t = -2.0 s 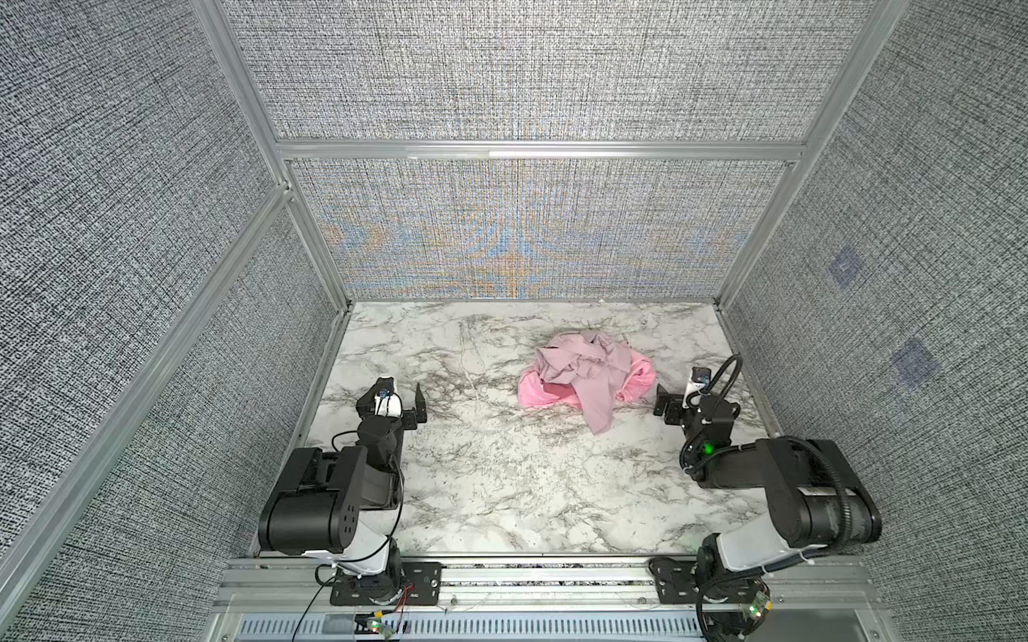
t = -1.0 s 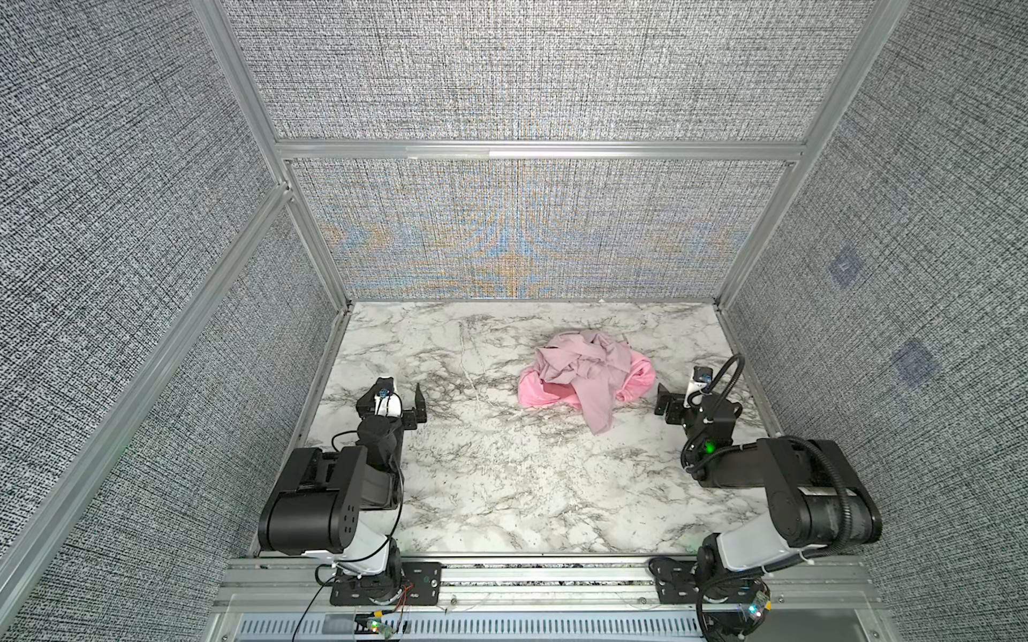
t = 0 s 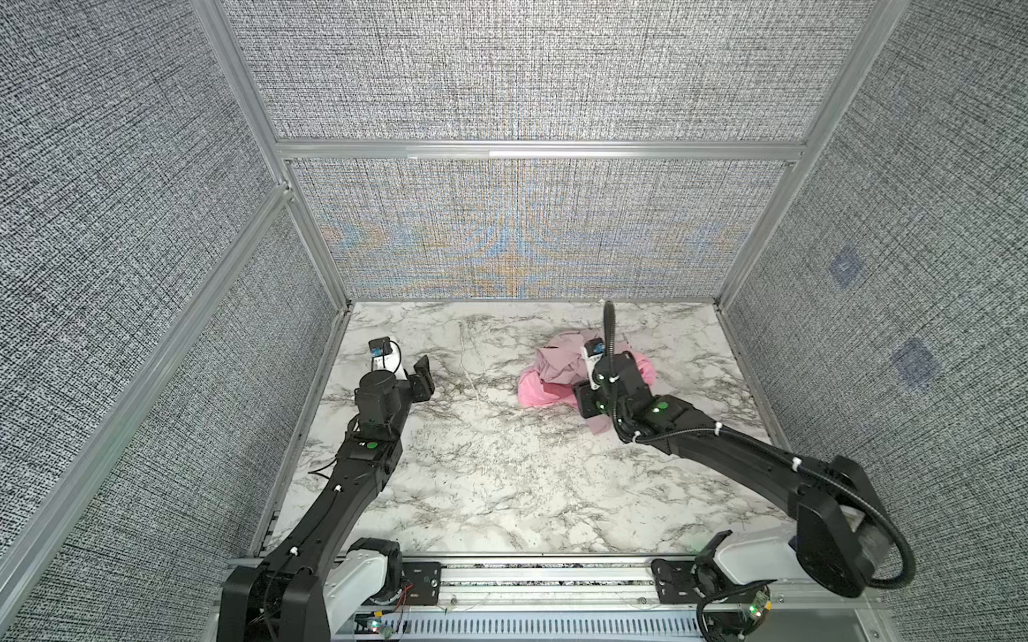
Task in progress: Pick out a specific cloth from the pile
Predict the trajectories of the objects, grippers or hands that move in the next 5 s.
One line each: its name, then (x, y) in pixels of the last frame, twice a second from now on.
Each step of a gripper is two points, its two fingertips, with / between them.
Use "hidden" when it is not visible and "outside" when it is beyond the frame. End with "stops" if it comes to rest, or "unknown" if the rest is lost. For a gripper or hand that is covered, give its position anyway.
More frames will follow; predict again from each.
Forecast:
bright pink cloth: (585, 382) (585, 382) (585, 382) (585, 382) (590, 374) (602, 365) (628, 350) (661, 321) (645, 330) (566, 325) (501, 339)
pale mauve cloth: (588, 371) (588, 371) (588, 371) (589, 371) (607, 373) hidden (626, 332) stops
dark red cloth: (565, 377) hidden hidden hidden hidden hidden (609, 329) (610, 331) (610, 331) hidden (610, 331)
robot's left gripper: (399, 362)/(426, 358) (398, 369)/(425, 364) (398, 369)/(425, 364) (397, 368)/(425, 362) (396, 365)/(424, 359) (395, 362)/(423, 356) (394, 362)/(423, 356) (393, 360)/(421, 354) (384, 345)/(413, 337) (356, 347)/(388, 337) (331, 360)/(366, 348)
robot's right gripper: (573, 386)/(590, 382) (514, 399)/(532, 392) (516, 396)/(533, 390) (531, 390)/(533, 390) (570, 346)/(571, 345) (625, 290)/(626, 290) (690, 246)/(691, 246) (741, 183)/(742, 183) (691, 153)/(692, 153) (581, 182)/(582, 182) (479, 231)/(480, 231)

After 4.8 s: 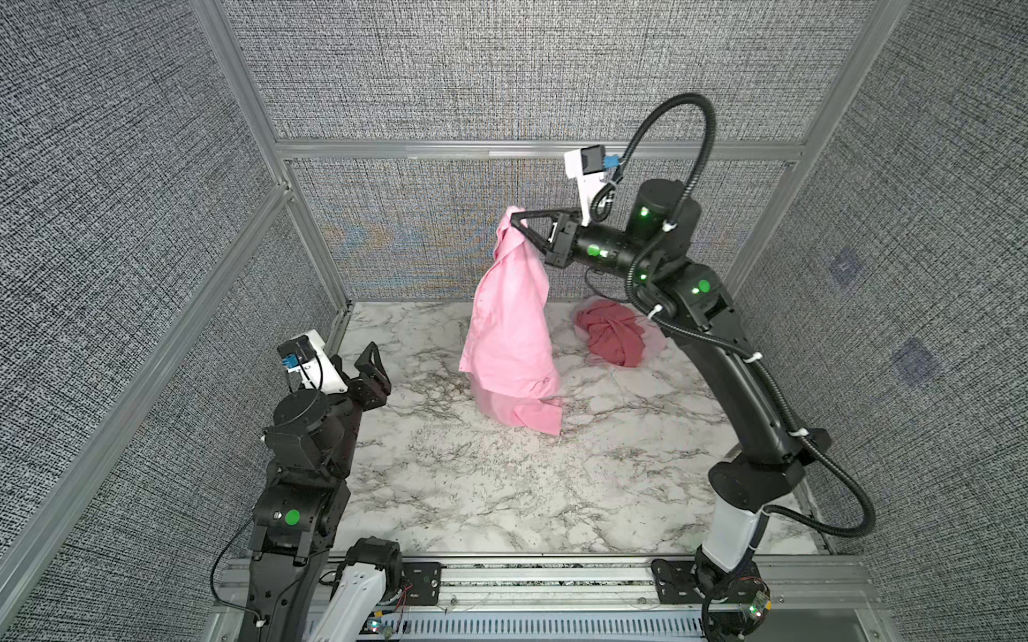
bright pink cloth: (512, 327) (483, 356) (458, 384) (451, 407) (442, 411) (442, 409) (442, 409) (442, 409) (439, 407) (434, 406) (429, 404)
robot's left gripper: (341, 355)/(375, 344) (319, 366)/(356, 353) (314, 371)/(352, 357) (322, 366)/(360, 353) (386, 352)/(415, 348) (493, 386)/(517, 390) (540, 400)/(562, 408) (545, 410)/(563, 417) (547, 410)/(548, 410) (526, 361)/(529, 361) (429, 356)/(432, 356)
robot's right gripper: (514, 217)/(515, 216) (437, 254)/(437, 254) (389, 318)/(389, 317) (381, 385)/(392, 380) (450, 384)/(465, 379) (575, 383)/(594, 383) (613, 390)/(632, 392) (618, 391)/(637, 393) (618, 390)/(637, 392) (616, 387)/(635, 390) (611, 380)/(629, 383)

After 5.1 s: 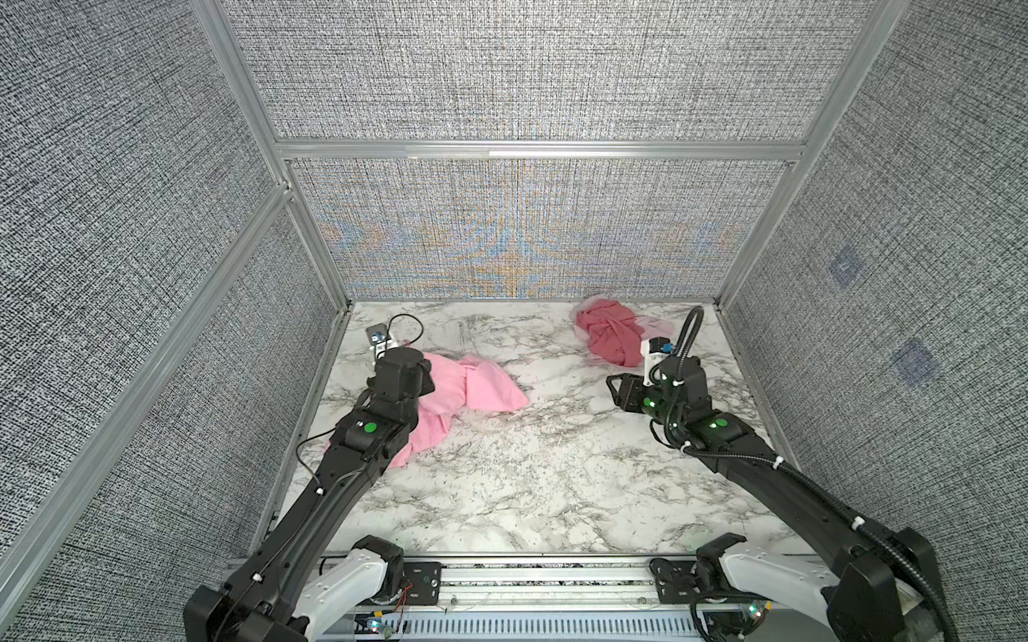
robot's left gripper: (403, 362)/(406, 361) (350, 405)/(352, 404) (339, 415)/(363, 397) (419, 376)/(445, 370) (465, 373)/(490, 371) (466, 389)/(479, 389) (462, 397)/(481, 398) (472, 397)/(474, 397) (499, 354)/(501, 354) (439, 359)/(441, 359) (391, 396)/(393, 395)

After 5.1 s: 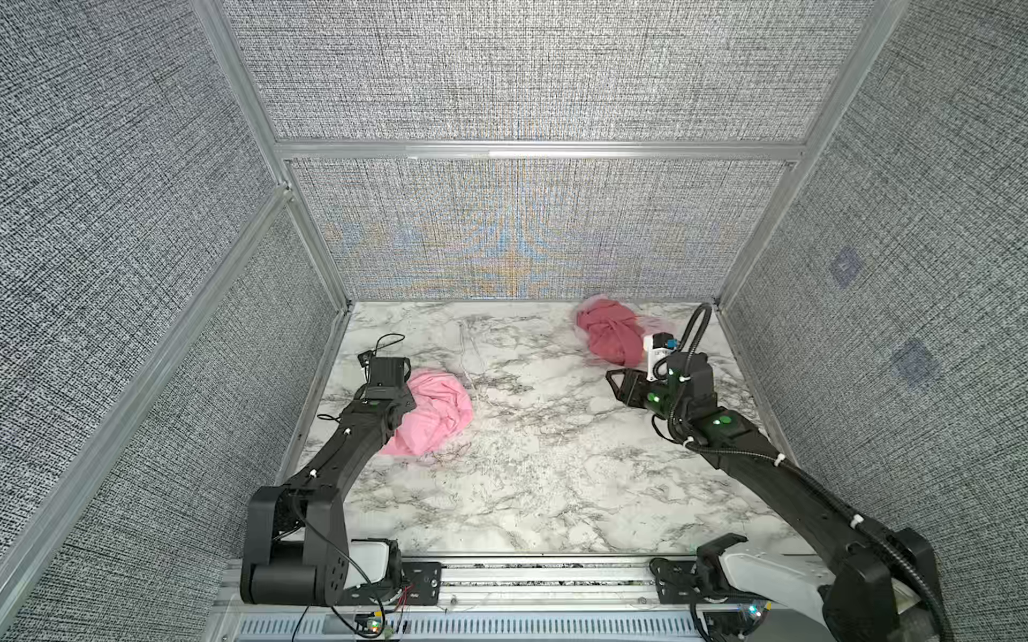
bright pink cloth: (422, 412) (418, 412) (416, 412) (417, 409) (415, 395) (393, 375) stops
robot's left gripper: (388, 398)/(389, 398) (385, 401)/(391, 398) (393, 376)/(411, 370) (426, 425)/(443, 421) (421, 406)/(434, 400) (408, 372)/(421, 366) (421, 363)/(442, 359) (372, 379)/(410, 371) (366, 402)/(404, 396) (373, 389)/(412, 386) (376, 388)/(417, 386)
robot's right gripper: (607, 374)/(624, 377) (610, 372)/(627, 375) (614, 371)/(632, 374) (601, 377)/(618, 381) (593, 368)/(610, 372) (590, 357)/(608, 360) (648, 367)/(671, 372) (678, 389)/(711, 398) (677, 393)/(711, 400) (667, 387)/(701, 391) (660, 387)/(700, 390)

